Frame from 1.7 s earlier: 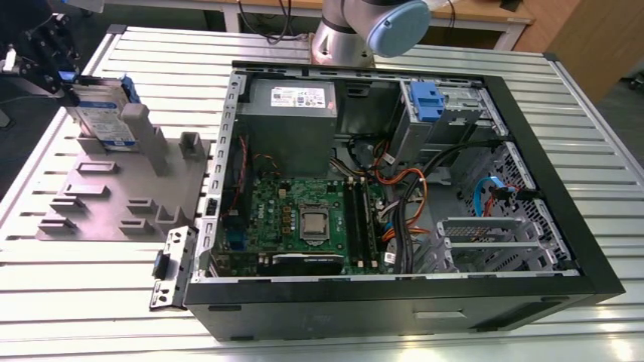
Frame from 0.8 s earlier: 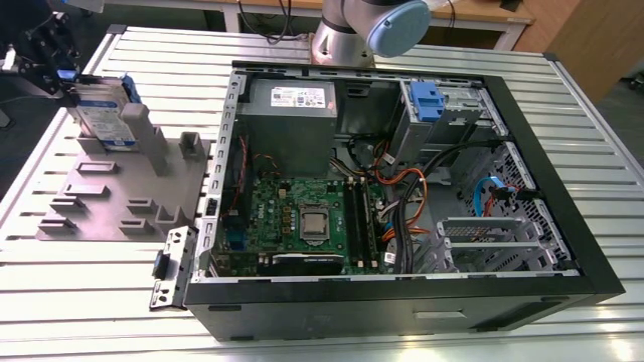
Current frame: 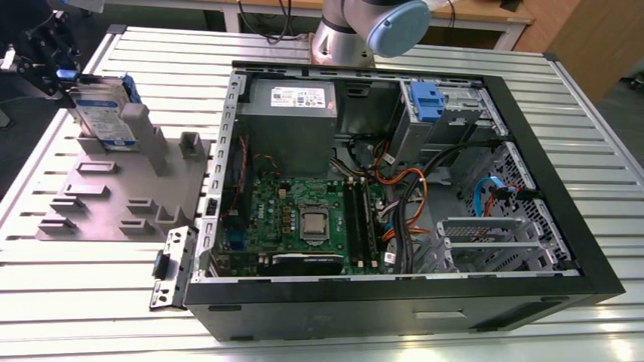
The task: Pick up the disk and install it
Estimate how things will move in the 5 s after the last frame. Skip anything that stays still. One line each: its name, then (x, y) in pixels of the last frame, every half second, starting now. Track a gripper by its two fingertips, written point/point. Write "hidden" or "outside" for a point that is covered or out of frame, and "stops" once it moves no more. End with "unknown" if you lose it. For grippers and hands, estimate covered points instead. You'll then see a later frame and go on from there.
gripper: (81, 87)/(70, 105) (81, 89)/(72, 103) (80, 91)/(72, 103) (80, 91)/(72, 103) (80, 91)/(72, 103) (78, 88)/(71, 100) (77, 85)/(69, 97) (76, 85)/(69, 97) (76, 84)/(68, 96) stops

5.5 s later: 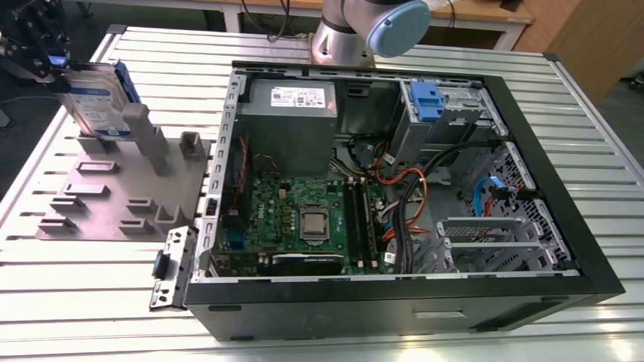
hard disk in blue caddy: (101, 103) (99, 100) (98, 98) (97, 97) (96, 96) (96, 95) stops
gripper: (72, 77)/(64, 89) (70, 74)/(62, 86) (69, 72)/(60, 84) (68, 70)/(59, 82) (67, 69)/(59, 81) stops

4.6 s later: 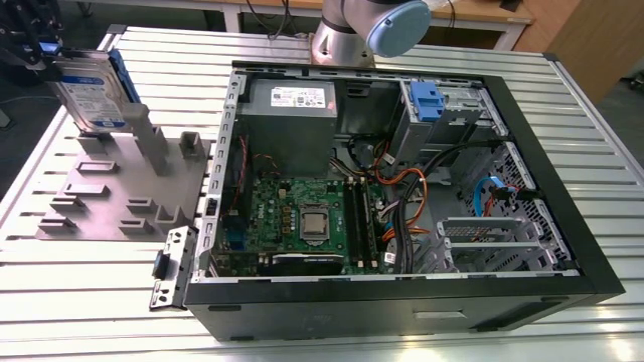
hard disk in blue caddy: (95, 92) (94, 91) (93, 89) (93, 87) (92, 86) (91, 84) (90, 82) (89, 80) stops
gripper: (65, 66)/(56, 78) (65, 65)/(56, 77) (64, 64)/(55, 76) (63, 61)/(54, 73) (61, 59)/(52, 71) (60, 57)/(51, 69) (59, 55)/(50, 67) (58, 53)/(48, 65) stops

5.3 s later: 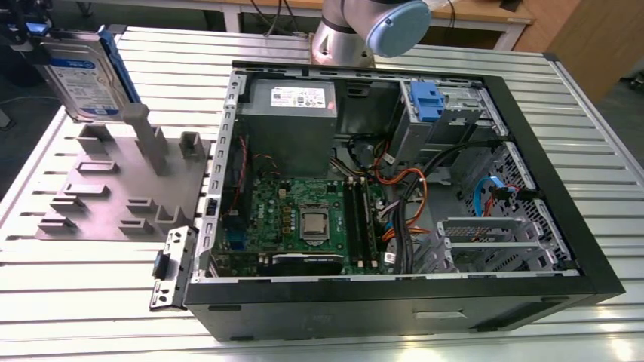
gripper: (55, 49)/(46, 61) (54, 48)/(45, 60) (54, 47)/(44, 59) (53, 46)/(44, 58) (53, 45)/(43, 57) (52, 44)/(42, 56) (51, 42)/(41, 54) (50, 40)/(40, 52) stops

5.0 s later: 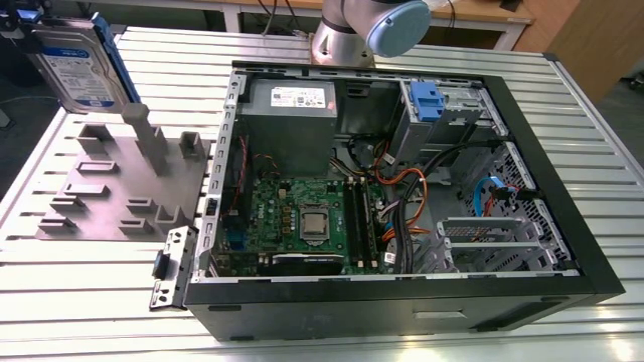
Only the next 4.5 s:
gripper: (48, 38)/(38, 50) (48, 37)/(38, 49) (48, 36)/(37, 48) (47, 35)/(37, 47) (46, 34)/(36, 46) (46, 33)/(35, 45) (45, 32)/(35, 44) (44, 30)/(33, 42) (42, 27)/(31, 39) (41, 25)/(30, 37)

